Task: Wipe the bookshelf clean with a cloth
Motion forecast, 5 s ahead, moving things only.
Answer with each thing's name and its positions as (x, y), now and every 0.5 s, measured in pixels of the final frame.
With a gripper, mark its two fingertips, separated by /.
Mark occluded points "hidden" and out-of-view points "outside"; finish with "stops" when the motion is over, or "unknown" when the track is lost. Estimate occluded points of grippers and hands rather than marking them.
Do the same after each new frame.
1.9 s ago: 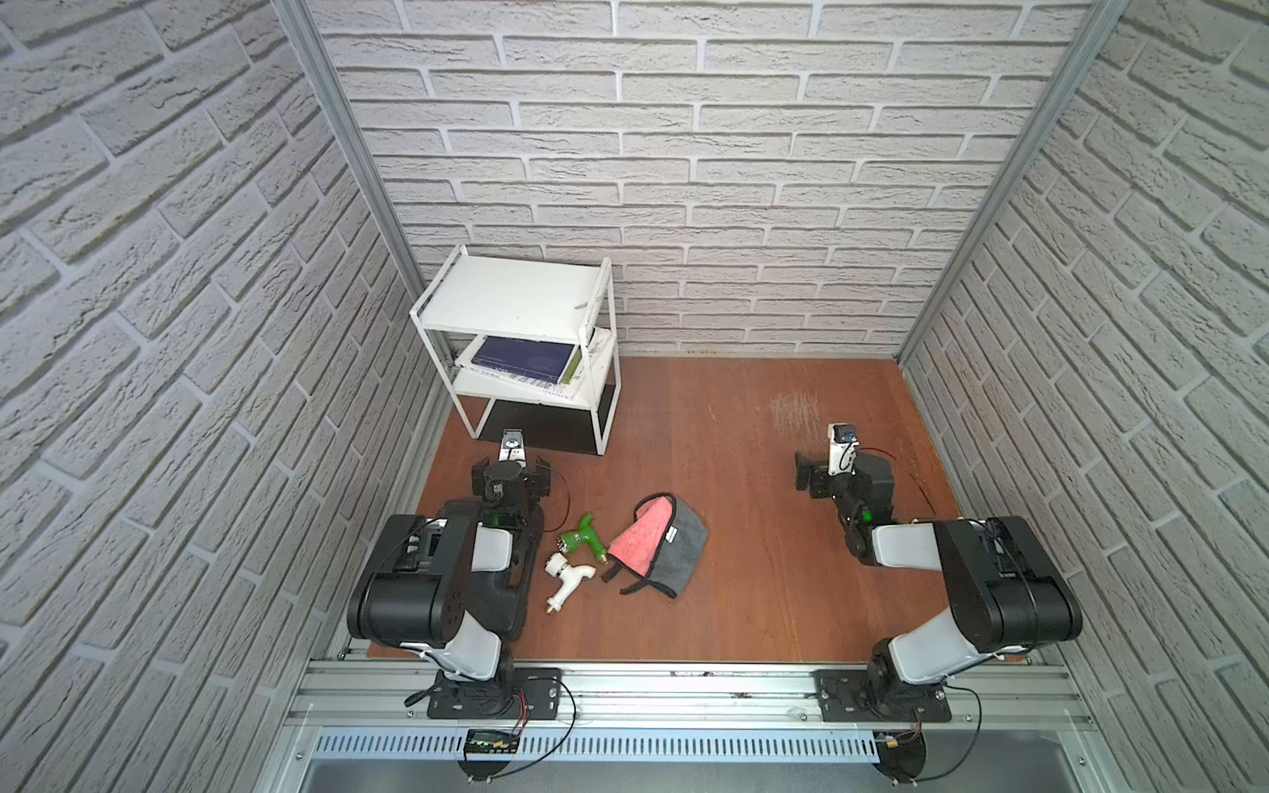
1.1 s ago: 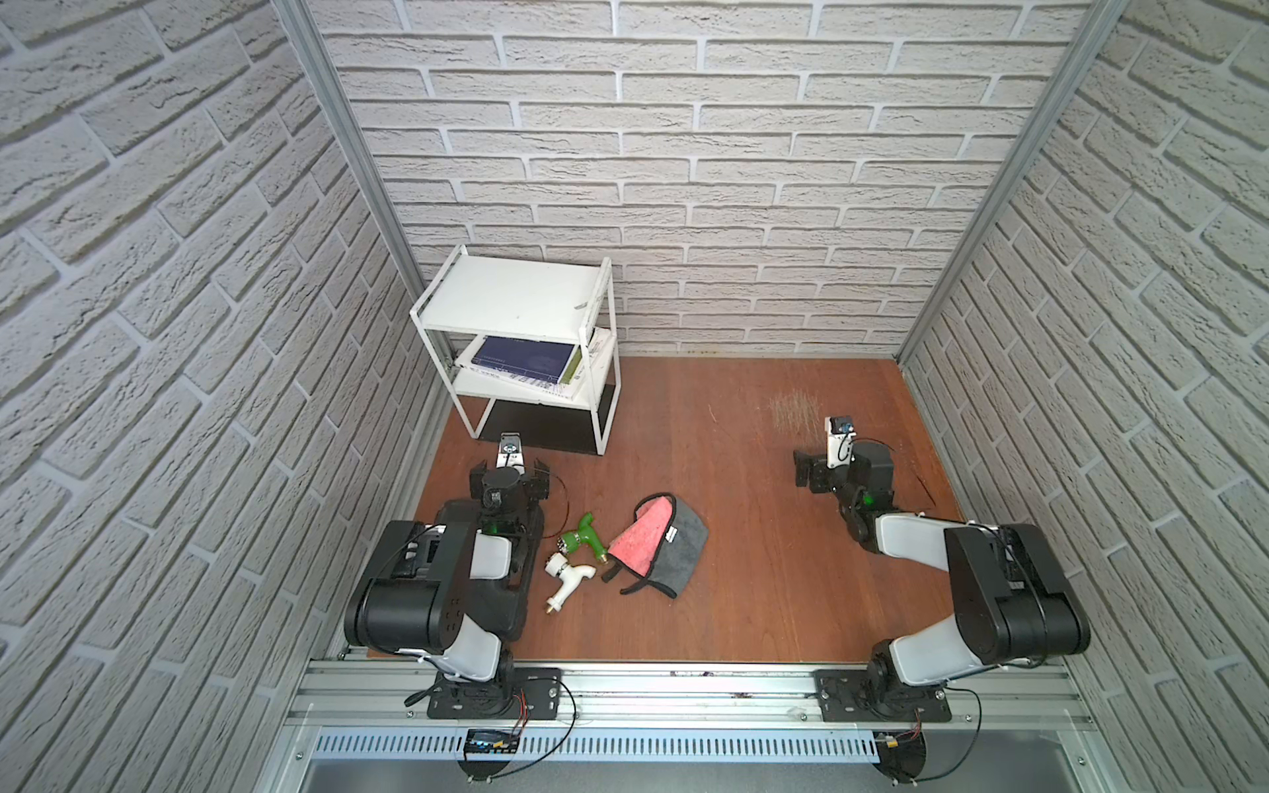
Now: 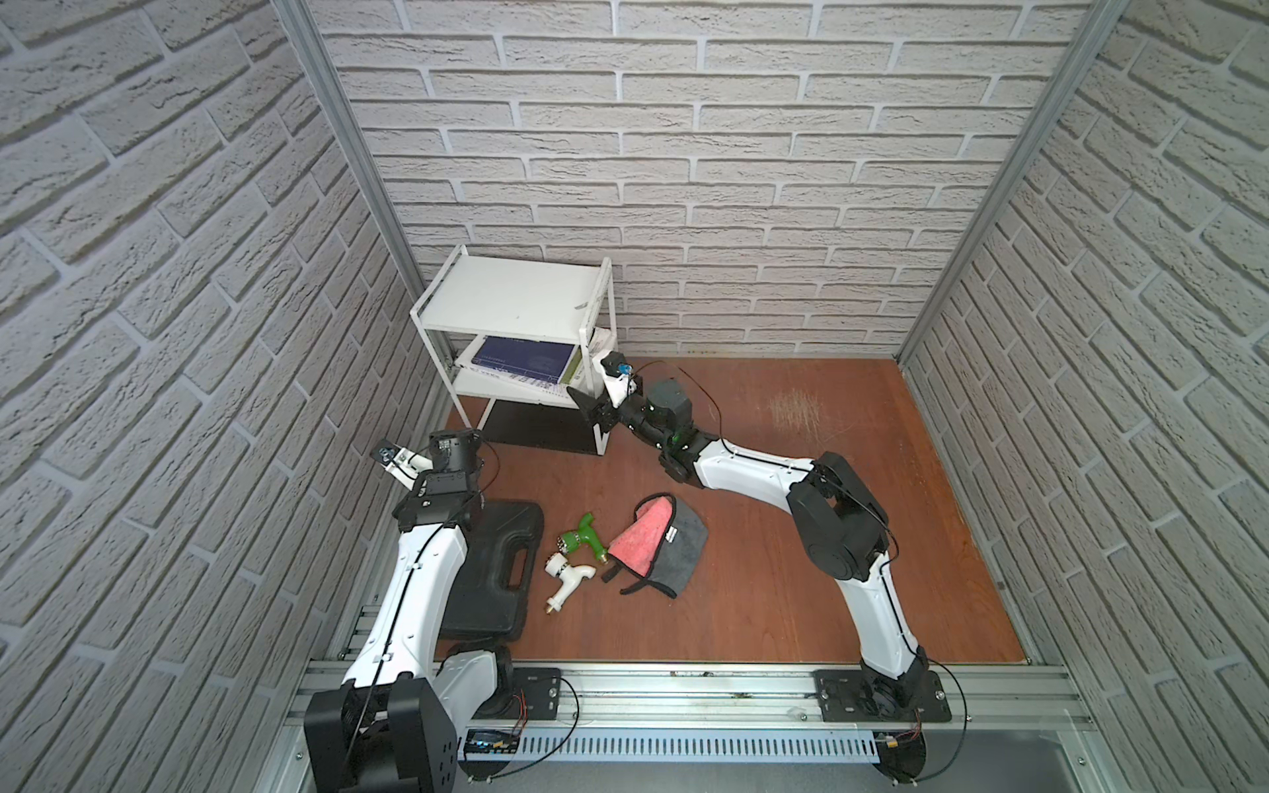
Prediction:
white bookshelf with books: (523, 345) (529, 347) (631, 373) (712, 371) stops
pink and grey cloth: (658, 545) (658, 545) (658, 545) (658, 545) (658, 545) (658, 545) (655, 546) (658, 536) (640, 475) (631, 452) (674, 459)
robot's left gripper: (411, 504)/(446, 458) (427, 476)/(473, 446) (511, 430)/(564, 431) (608, 409)/(632, 417) (565, 432)/(612, 441) (542, 490)/(587, 482) (548, 500)/(589, 488) (550, 508)/(591, 493) (543, 497)/(584, 478) (530, 499)/(570, 477) (590, 407)/(630, 409)
robot's right gripper: (568, 387)/(594, 365) (588, 378)/(591, 375) (710, 389)/(714, 386) (784, 400)/(789, 398) (784, 450)/(823, 445) (699, 527)/(740, 520) (635, 532)/(681, 517) (645, 536)/(654, 533) (628, 475)/(630, 470) (625, 475)/(625, 471) (672, 463)/(672, 458)

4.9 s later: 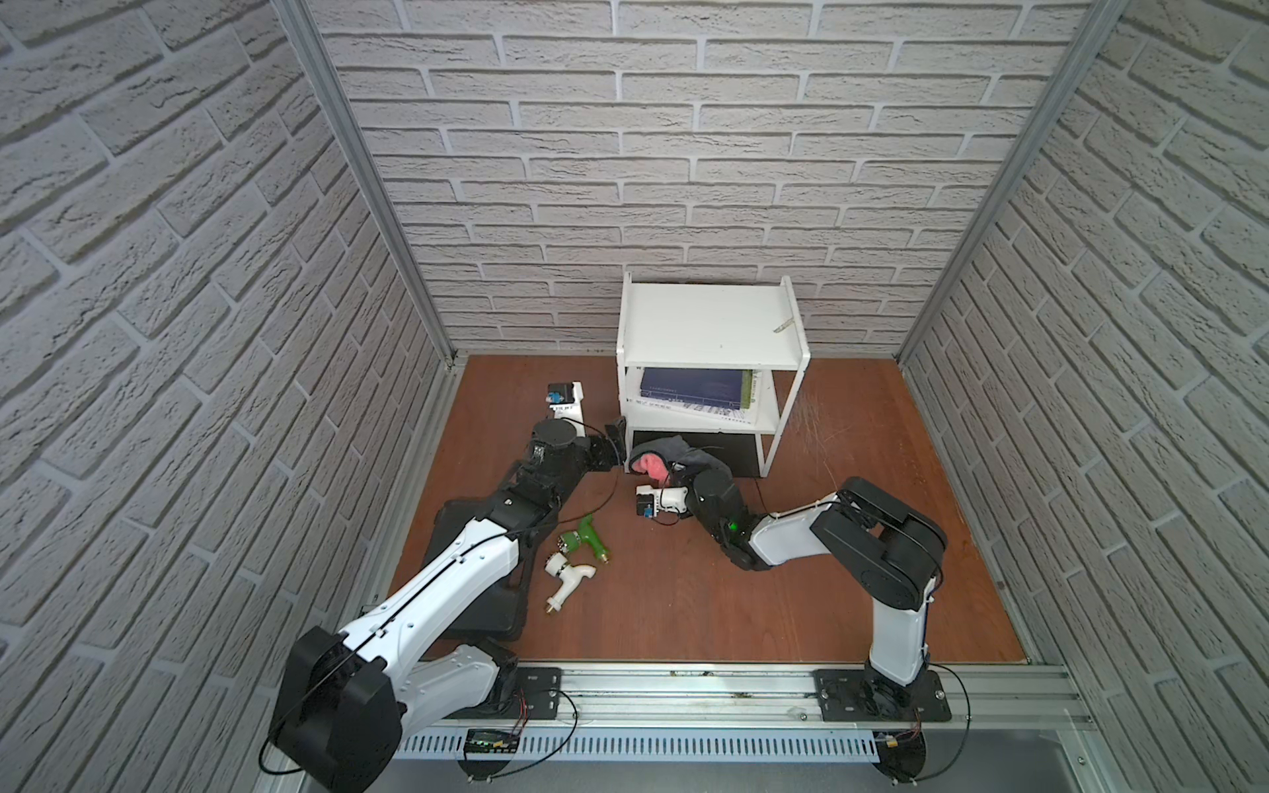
white bookshelf with books: (706, 371) (709, 371) (712, 372) (708, 373) (701, 374) (694, 376) (689, 377) (687, 377) stops
pink and grey cloth: (672, 460) (680, 454) (680, 452) (676, 456) (697, 457) (714, 459) (719, 464) (736, 476) (777, 472) (768, 464) (732, 456)
robot's left gripper: (579, 422)/(623, 420) (625, 394)/(638, 396) (631, 395)/(640, 397) (626, 400)/(634, 402) (621, 403)/(629, 405) (608, 404)/(617, 405) (607, 404)/(615, 405) (604, 404)/(613, 405) stops
robot's right gripper: (669, 469)/(669, 464) (693, 454)/(693, 450) (655, 451)/(655, 447) (717, 450)/(718, 446) (672, 470)/(672, 466) (665, 473)/(665, 469) (723, 477)/(725, 473) (749, 476)/(755, 473) (775, 496)/(780, 497) (751, 437)/(754, 439) (711, 430)/(713, 432)

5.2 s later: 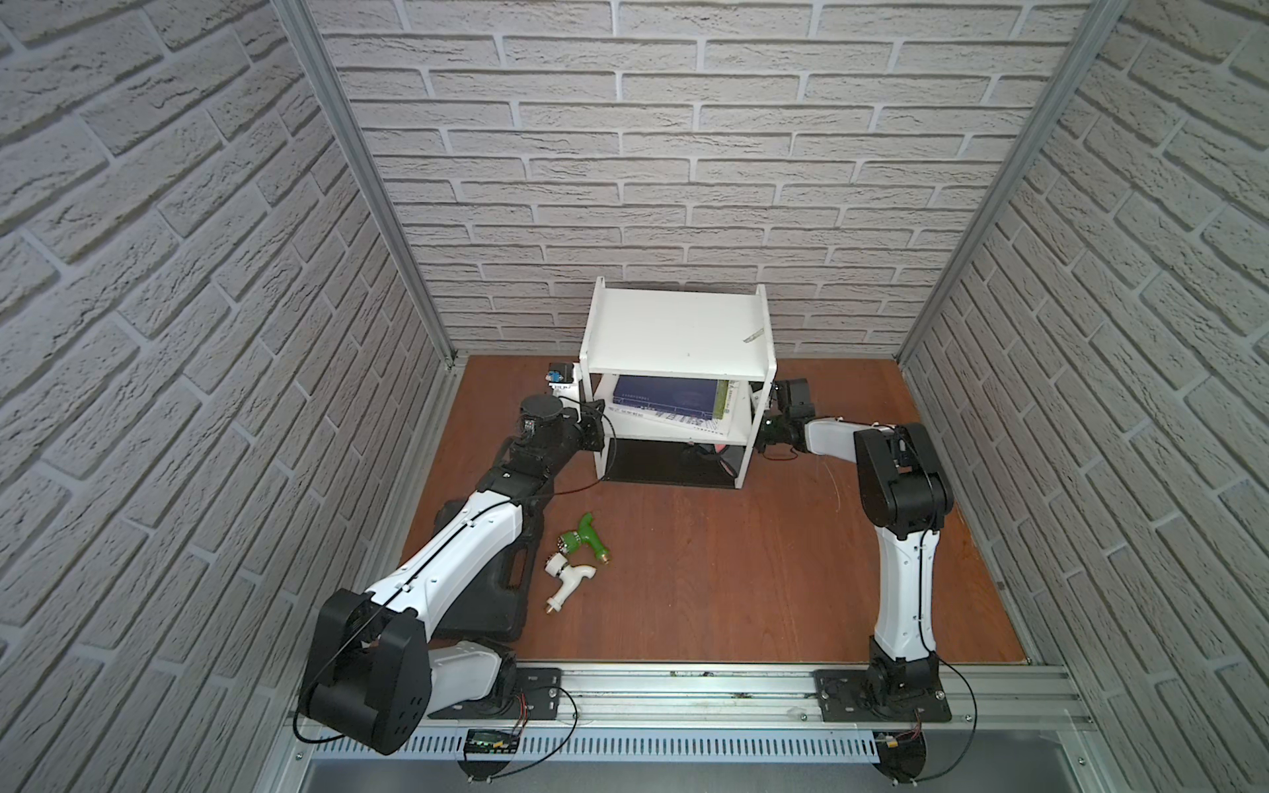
pink and grey cloth: (722, 450) (741, 437) (760, 425) (769, 378) (736, 436) (765, 443) (810, 437) (752, 456) (724, 458) (688, 457) (590, 440)
robot's left gripper: (592, 403)/(601, 404) (592, 403)/(601, 403) (592, 403)/(601, 403) (592, 403)/(601, 404) (592, 403)/(601, 403) (592, 404)/(601, 404) (542, 428)/(587, 427) (633, 442)/(669, 465) (727, 454)/(739, 479) (672, 467)/(678, 472) (570, 466)/(576, 465)
robot's right gripper: (718, 429)/(720, 431) (730, 406)/(732, 409) (752, 404)/(754, 407) (756, 354)/(757, 357) (728, 420)/(729, 423) (718, 446)/(720, 448) (821, 423)/(825, 425) (746, 451)/(747, 448) (719, 457)/(720, 454) (735, 444)/(755, 432) (749, 419)/(779, 410)

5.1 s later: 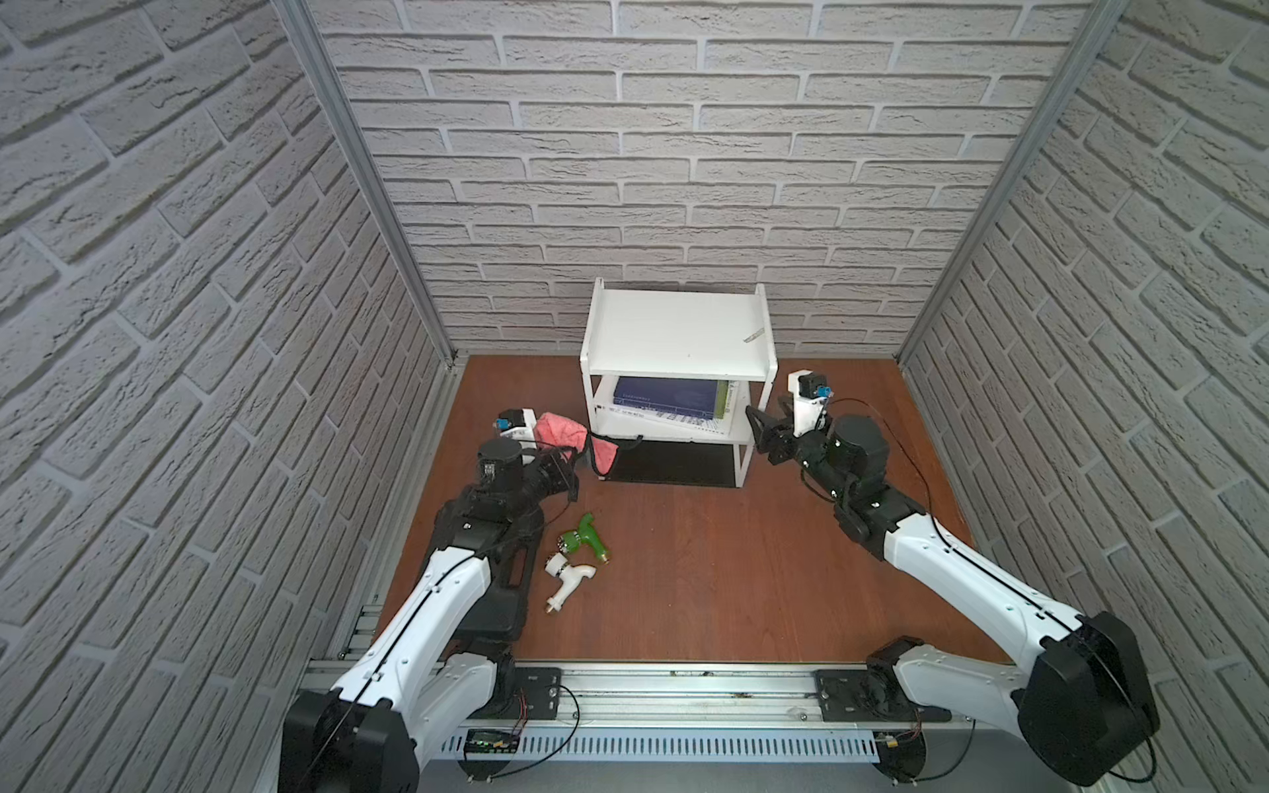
pink and grey cloth: (577, 438) (579, 456) (570, 438) (566, 410) (576, 384) (588, 397) (628, 431) (629, 448) (579, 437) (536, 413) (569, 318)
robot's left gripper: (570, 452)/(575, 450) (580, 473)/(585, 470) (578, 474)/(584, 472) (580, 423)/(584, 421) (600, 385)/(603, 382) (608, 409)/(611, 407) (631, 427)/(636, 426) (599, 450)/(603, 448) (563, 450)/(569, 448) (516, 436)/(524, 433) (573, 323)/(579, 322)
robot's right gripper: (747, 409)/(776, 399) (743, 395)/(763, 388) (738, 388)/(743, 386) (743, 387)/(747, 385) (742, 389)/(745, 387) (742, 390)/(745, 388) (740, 389)/(744, 387) (740, 385)/(744, 383) (742, 388)/(745, 386) (732, 408)/(748, 398) (734, 413)/(752, 402)

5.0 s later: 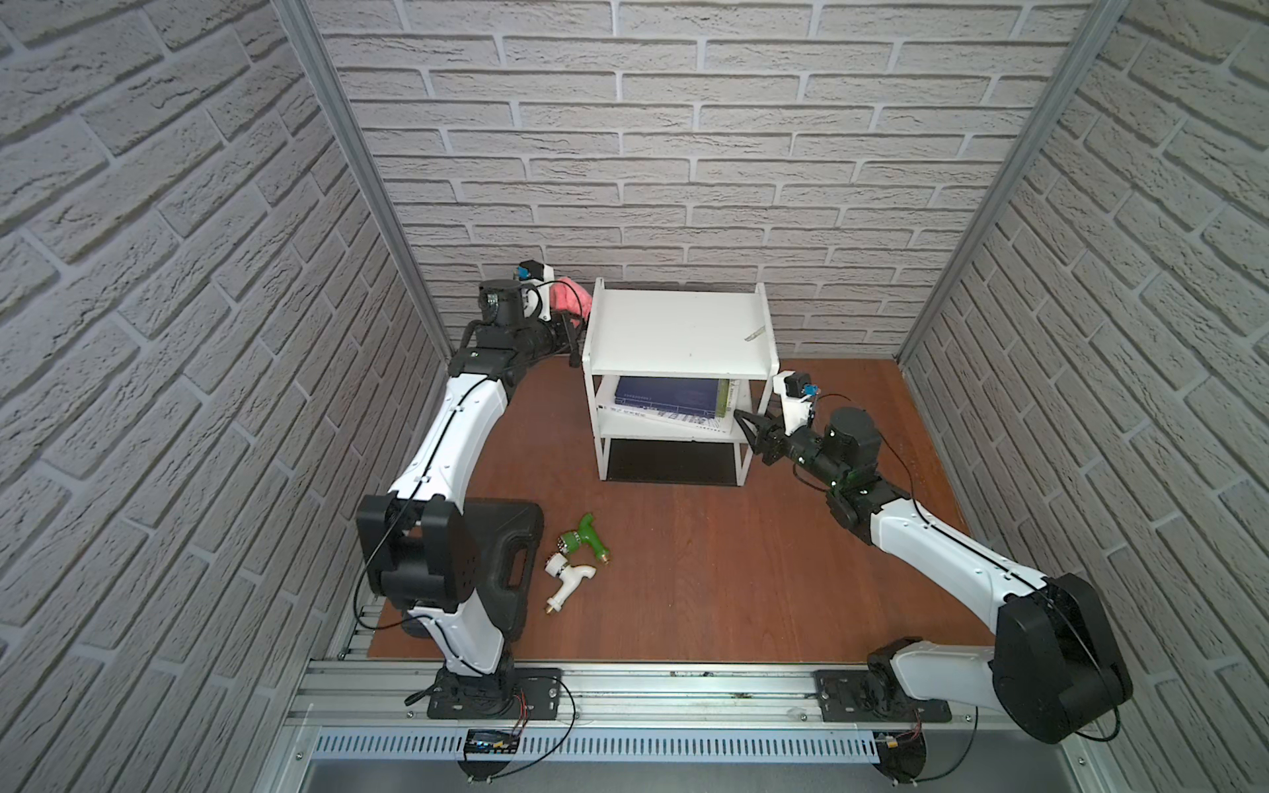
pink and grey cloth: (571, 311) (573, 317) (565, 359) (567, 398) (587, 393) (591, 414) (599, 458) (619, 461) (620, 455) (625, 443) (629, 440)
robot's left gripper: (577, 320)/(584, 320) (594, 331)/(599, 330) (587, 390)/(593, 388) (566, 420)/(573, 419) (598, 467)/(605, 466) (584, 435)/(592, 435) (602, 469)/(608, 470) (624, 473)/(630, 475) (617, 470)/(636, 475) (566, 448)/(601, 451) (574, 402)/(603, 403)
robot's right gripper: (734, 413)/(752, 402) (731, 409)/(748, 400) (734, 403)/(752, 395) (735, 406)/(754, 397) (735, 414)/(754, 405) (737, 417)/(758, 408) (716, 476)/(732, 439) (632, 498)/(632, 454) (623, 467)/(624, 459) (631, 434)/(632, 429) (652, 424)/(654, 419)

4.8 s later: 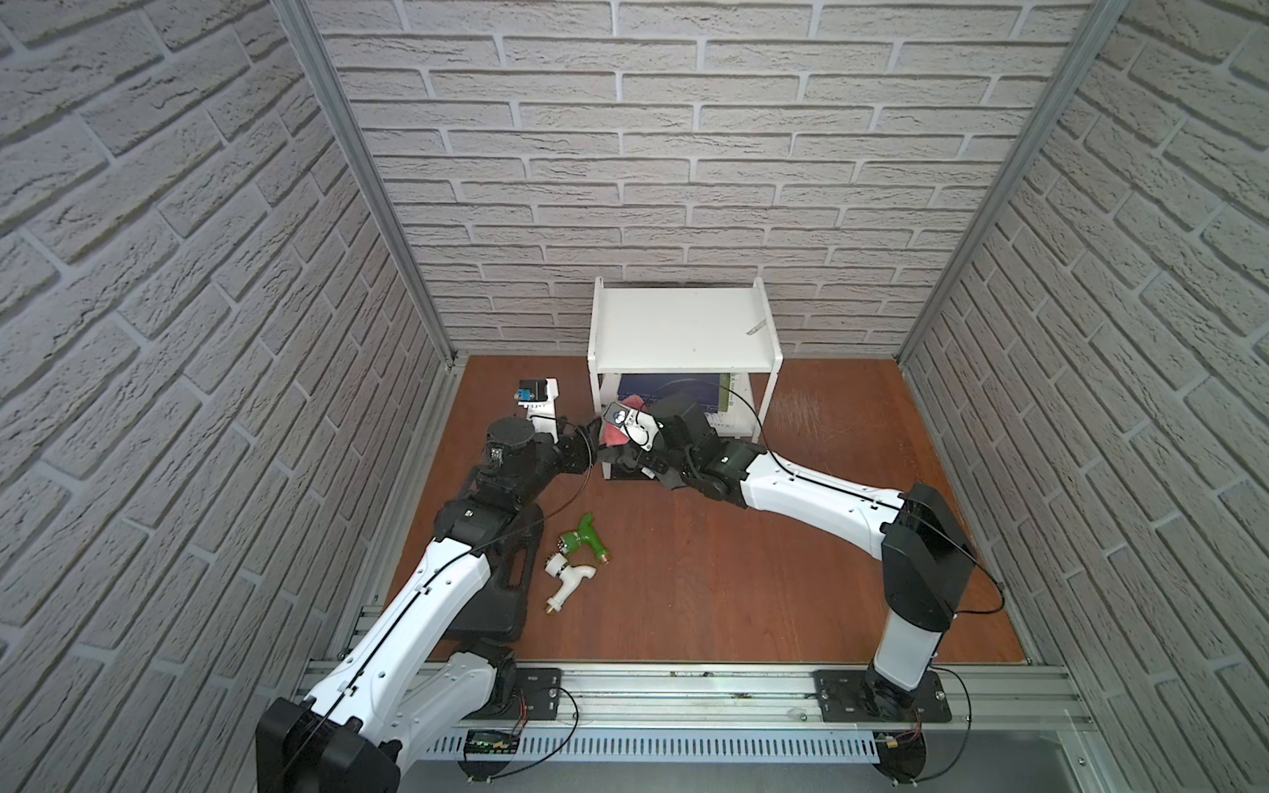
pink and grey cloth: (625, 434) (634, 450) (674, 447) (713, 444) (741, 434) (800, 403) (781, 333) (771, 400) (766, 419) (780, 411) (786, 442)
robot's left gripper: (566, 419)/(599, 420) (586, 390)/(608, 392) (597, 382)/(604, 384) stops
robot's right gripper: (639, 424)/(641, 419) (645, 420)/(649, 416) (631, 417)/(635, 414) (724, 421)/(729, 419) (773, 377)/(778, 376) (859, 410)/(864, 411) (774, 313)/(777, 313) (762, 391)/(765, 391) (754, 380)/(757, 381) (773, 437)/(776, 437) (769, 402)/(772, 400)

